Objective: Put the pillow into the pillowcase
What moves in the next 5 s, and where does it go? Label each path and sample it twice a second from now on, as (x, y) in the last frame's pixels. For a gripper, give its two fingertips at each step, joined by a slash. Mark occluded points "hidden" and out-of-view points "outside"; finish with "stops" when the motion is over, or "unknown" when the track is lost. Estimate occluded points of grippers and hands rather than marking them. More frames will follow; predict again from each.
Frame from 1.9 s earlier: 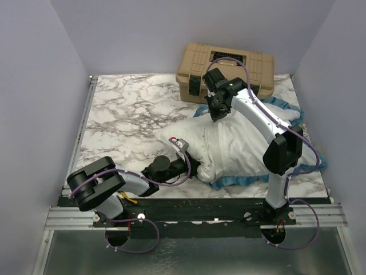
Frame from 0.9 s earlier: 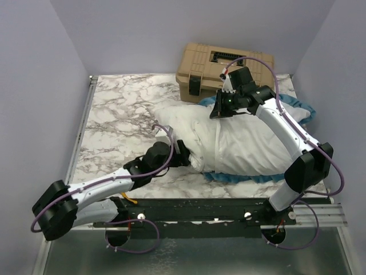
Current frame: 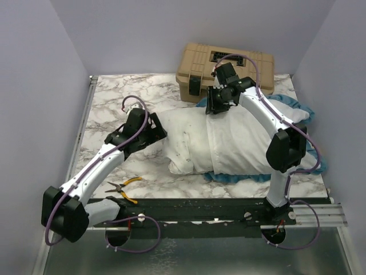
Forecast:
white pillow: (230, 140) (232, 136) (243, 133) (245, 125) (251, 116) (262, 110) (268, 109) (269, 107) (264, 106) (263, 103) (263, 103)
white pillowcase with blue ruffle: (261, 140) (261, 139) (255, 133) (258, 125) (265, 112) (274, 105) (279, 104) (280, 104) (276, 105) (274, 108) (274, 108)
robot's left gripper: (150, 141)/(167, 133) (184, 126)/(184, 126) (222, 123)/(222, 123) (229, 115)/(229, 115) (232, 117)/(232, 117) (237, 125)/(237, 125) (245, 120)/(245, 120) (229, 119)/(235, 117) (198, 116)/(207, 112) (221, 134)/(232, 130) (236, 137)/(245, 134)
robot's right gripper: (207, 112)/(213, 112) (210, 99)/(210, 99) (199, 101)/(199, 101) (200, 93)/(200, 93) (203, 91)/(203, 92) (219, 104)/(239, 106) (231, 145)/(251, 145) (235, 138)/(235, 138) (246, 119)/(246, 119) (256, 97)/(256, 97) (256, 96)/(256, 96)

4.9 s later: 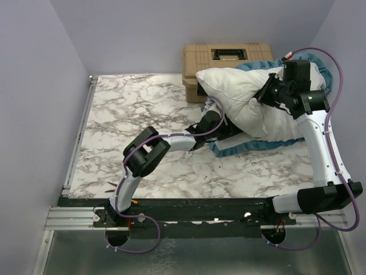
white pillow: (263, 103) (263, 103) (262, 105) (261, 109) (263, 105) (263, 103) (263, 103) (263, 103) (257, 114) (246, 133) (244, 134)
white pillowcase with blue ruffle: (274, 108) (274, 108) (273, 108) (273, 108) (274, 109) (274, 109) (274, 109) (274, 109) (268, 121) (256, 142) (255, 144)
robot's left gripper: (233, 134)/(242, 131) (241, 141)/(242, 141) (227, 140)/(227, 140) (219, 138)/(220, 136) (237, 124)/(244, 123) (224, 140)/(231, 144) (241, 128)/(251, 137) (244, 129)/(256, 138) (233, 141)/(233, 141) (207, 159)/(207, 159) (188, 151)/(205, 153)
robot's right gripper: (256, 96)/(256, 96) (256, 96)/(256, 96) (250, 105)/(250, 105) (242, 117)/(242, 117) (261, 96)/(261, 96) (260, 91)/(260, 91) (258, 91)/(258, 91) (258, 91)/(258, 91) (254, 95)/(254, 95) (234, 114)/(234, 114) (231, 109)/(231, 109)

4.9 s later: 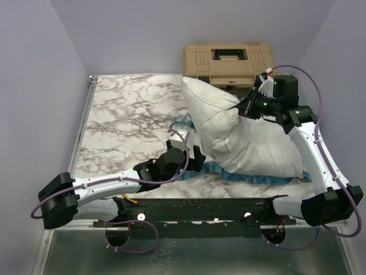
white pillow: (244, 135) (245, 134) (248, 133) (246, 133) (236, 134) (232, 135) (238, 130) (242, 128) stops
white pillowcase with blue ruffle: (255, 144) (256, 144) (257, 144) (257, 143) (253, 141) (250, 140) (255, 135) (257, 134) stops
robot's left gripper: (188, 152)/(205, 157) (188, 150)/(205, 147) (200, 152)/(207, 151) (192, 142)/(192, 142) (186, 141)/(186, 141) (178, 142)/(178, 142) (182, 134)/(186, 131) (183, 143)/(192, 138) (201, 150)/(204, 149) (197, 142)/(197, 142) (191, 144)/(194, 144)
robot's right gripper: (232, 110)/(232, 110) (231, 107)/(231, 107) (232, 105)/(232, 105) (229, 110)/(229, 110) (205, 124)/(205, 124) (199, 134)/(199, 134) (212, 132)/(212, 132) (217, 115)/(217, 115) (220, 113)/(220, 113) stops

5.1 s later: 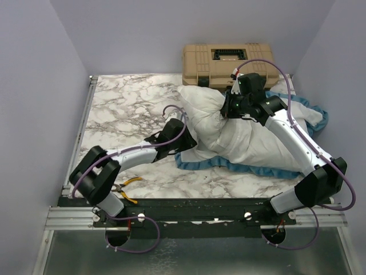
robot's left gripper: (191, 145)/(196, 143) (198, 148)/(199, 148) (195, 136)/(195, 136) (189, 144)/(189, 144) (192, 145)/(192, 145) (191, 151)/(200, 147) (199, 143)/(208, 142) (201, 136)/(210, 142) (209, 141)/(212, 152) (200, 161)/(200, 164) (198, 160)/(198, 160)
robot's right gripper: (221, 113)/(221, 113) (222, 111)/(222, 111) (219, 114)/(219, 114) (208, 128)/(208, 128) (215, 129)/(215, 129) (218, 117)/(218, 117) (220, 114)/(220, 114) (223, 112)/(223, 112) (225, 113)/(225, 113) (225, 115)/(225, 115) (227, 115)/(227, 115)

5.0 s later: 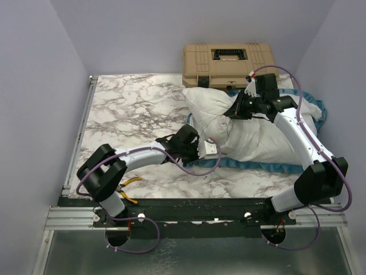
white pillow: (248, 125) (248, 125) (248, 125) (247, 127) (241, 133) (237, 138) (236, 139) stops
white pillowcase with blue ruffle: (262, 131) (262, 131) (262, 131) (262, 132) (257, 138) (254, 141) (253, 142) stops
robot's left gripper: (198, 161)/(198, 161) (196, 151)/(199, 162) (206, 145)/(206, 159) (213, 153)/(213, 155) (207, 160)/(207, 160) (197, 165)/(197, 165) (194, 163)/(194, 163) (195, 159)/(195, 159) (194, 159)/(194, 159) (188, 157)/(188, 157) (186, 154)/(186, 154)
robot's right gripper: (226, 115)/(226, 115) (226, 115)/(226, 115) (226, 115)/(226, 115) (227, 116)/(227, 116) (225, 120)/(225, 120) (209, 135)/(209, 135) (200, 134)/(208, 132) (198, 125)/(213, 122) (191, 120)/(196, 119) (191, 143)/(193, 144) (200, 141)/(202, 141)

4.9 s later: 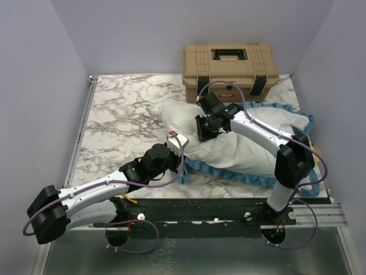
white pillow: (234, 139) (234, 140) (233, 137) (236, 139) (240, 143) (240, 145) (241, 143) (241, 142) (239, 142) stops
white pillowcase with blue ruffle: (252, 144) (253, 144) (253, 140) (251, 144) (251, 151) (252, 152) (253, 151) (254, 151) (254, 150) stops
robot's left gripper: (185, 155)/(185, 155) (193, 151)/(193, 151) (194, 151)/(194, 151) (181, 137)/(181, 137) (192, 139)/(192, 139) (189, 145)/(189, 145) (190, 141)/(190, 141) (184, 140)/(184, 140) (181, 143)/(181, 143) (192, 146)/(192, 146) (188, 146)/(188, 146)
robot's right gripper: (200, 141)/(203, 140) (185, 152)/(187, 151) (185, 156)/(186, 156) (195, 145)/(197, 145) (189, 150)/(192, 149) (186, 153)/(194, 151) (194, 140)/(206, 134) (183, 130)/(191, 126) (186, 140)/(190, 139) (187, 152)/(191, 151) (189, 159)/(192, 158)

